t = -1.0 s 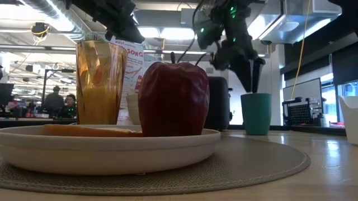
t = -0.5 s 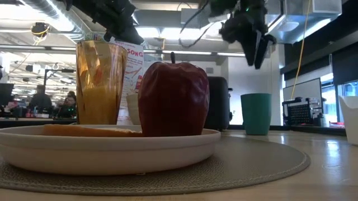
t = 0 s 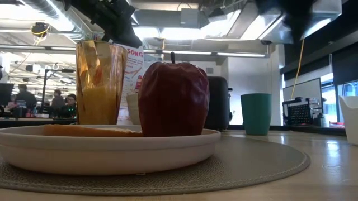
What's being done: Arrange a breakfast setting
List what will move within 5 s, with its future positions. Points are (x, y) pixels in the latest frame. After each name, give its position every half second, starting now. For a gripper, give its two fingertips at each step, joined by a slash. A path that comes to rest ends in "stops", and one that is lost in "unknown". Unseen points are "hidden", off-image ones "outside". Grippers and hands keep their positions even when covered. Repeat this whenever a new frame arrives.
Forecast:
robot's left gripper: (139, 47)/(142, 46) (142, 49)/(144, 47) (146, 58)/(149, 56) (146, 58)/(148, 57) (146, 53)/(149, 51) (144, 17)/(145, 13) outside outside (136, 7)/(136, 7) (110, 1)/(110, 1) (89, 9)/(89, 9)
robot's right gripper: (293, 42)/(293, 48) outside outside outside outside (326, 11)/(314, 27) outside outside outside (248, 19)/(248, 19) (267, 26)/(267, 26)

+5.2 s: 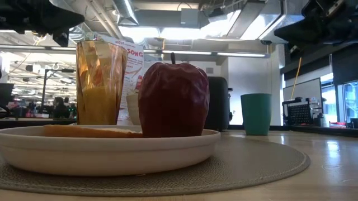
robot's left gripper: (85, 18)/(85, 18) (88, 30)/(88, 30) (90, 33)/(90, 33) (87, 29)/(87, 29) (87, 29)/(87, 29) (85, 25)/(85, 25) (86, 34)/(86, 34) (85, 37)/(85, 37) stops
robot's right gripper: (273, 33)/(273, 33) (275, 34)/(275, 34) (265, 34)/(265, 34) (270, 43)/(270, 43) (280, 51)/(280, 51) (290, 48)/(290, 48) (288, 45)/(288, 45) (286, 48)/(286, 48) stops

